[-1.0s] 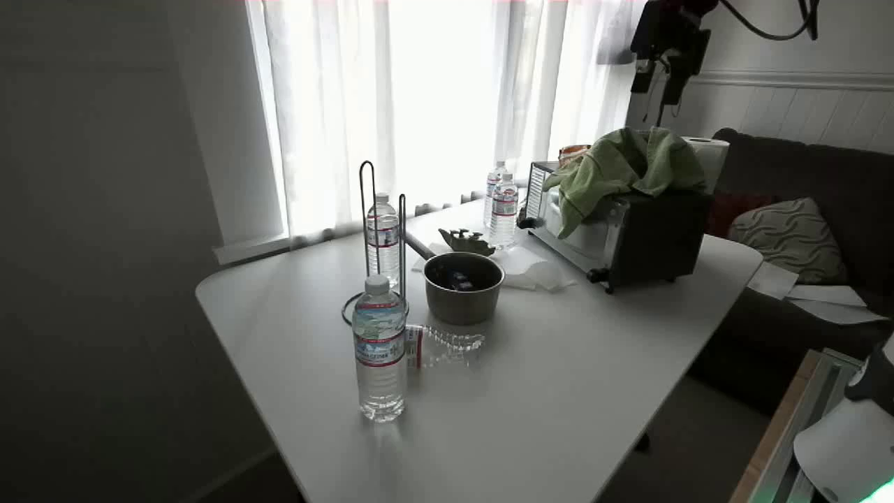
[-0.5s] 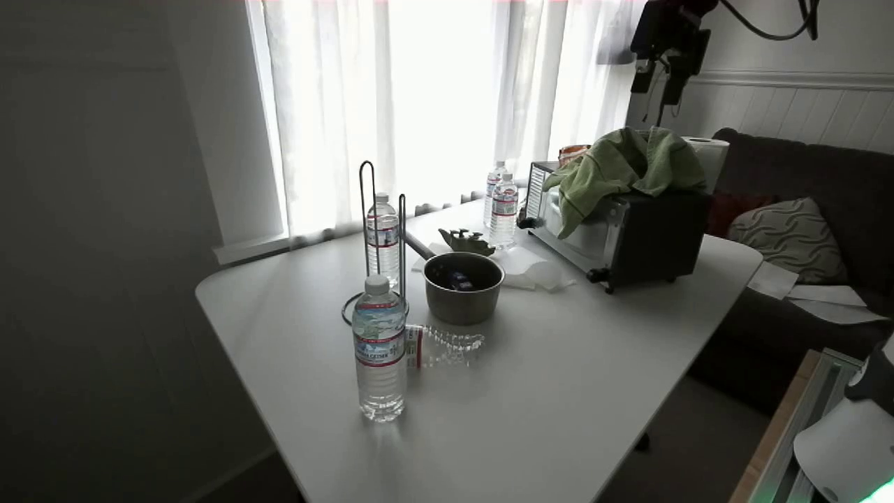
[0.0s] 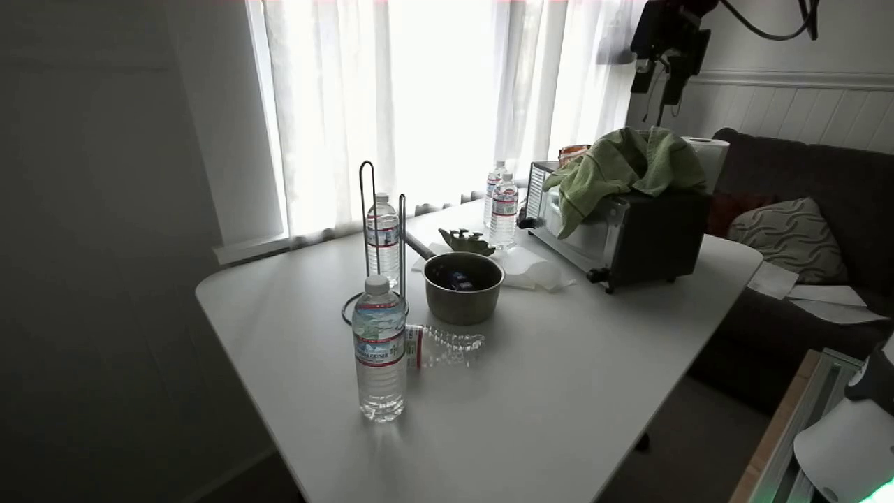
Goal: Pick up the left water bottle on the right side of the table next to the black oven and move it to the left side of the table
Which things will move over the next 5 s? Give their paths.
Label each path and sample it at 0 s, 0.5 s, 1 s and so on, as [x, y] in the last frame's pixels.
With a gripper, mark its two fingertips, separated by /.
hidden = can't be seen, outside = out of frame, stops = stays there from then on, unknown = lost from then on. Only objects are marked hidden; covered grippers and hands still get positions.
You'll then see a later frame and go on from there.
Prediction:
clear water bottle: [504, 212] [504, 212] [504, 212] [504, 212] [504, 212] [504, 212] [504, 212] [504, 212] [503, 212] [499, 207] [493, 157]
gripper: [670, 105]/[641, 95] [670, 105]/[641, 95] [619, 104]/[580, 99] [576, 117]/[534, 114] [553, 138]/[513, 136] [537, 162]/[500, 159] [528, 173]/[495, 169] [517, 178]/[499, 176] [513, 178]/[501, 177] [511, 175]/[499, 174] [500, 115]/[487, 114]

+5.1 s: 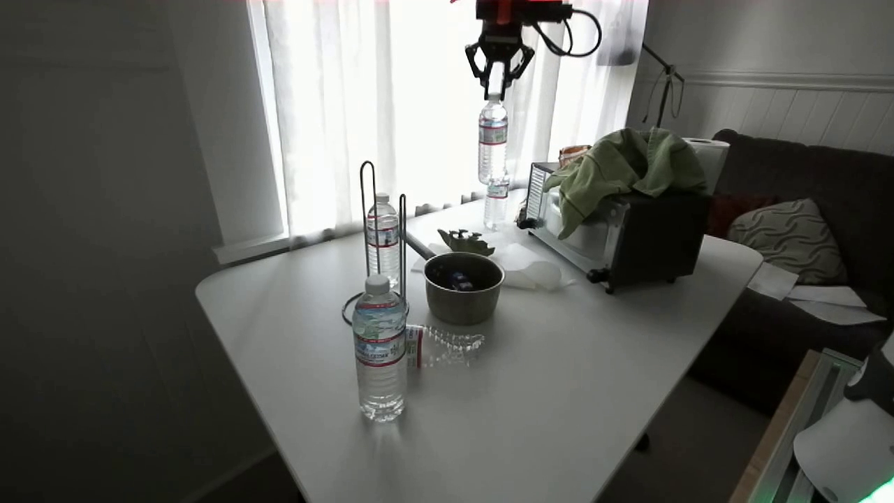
clear water bottle: [492, 141] [449, 117] [401, 99] [348, 116] [328, 164] [325, 195] [322, 224] [318, 248] [315, 272] [311, 291] [311, 291]
gripper: [501, 99]/[488, 99] [480, 52]/[464, 52] [408, 30]/[390, 27] [358, 46]/[339, 42] [335, 110]/[318, 108] [333, 116]/[316, 114] [325, 170]/[308, 172] [312, 219]/[297, 223] [308, 220]/[283, 229] [319, 170]/[270, 181] [379, 90]/[320, 94]

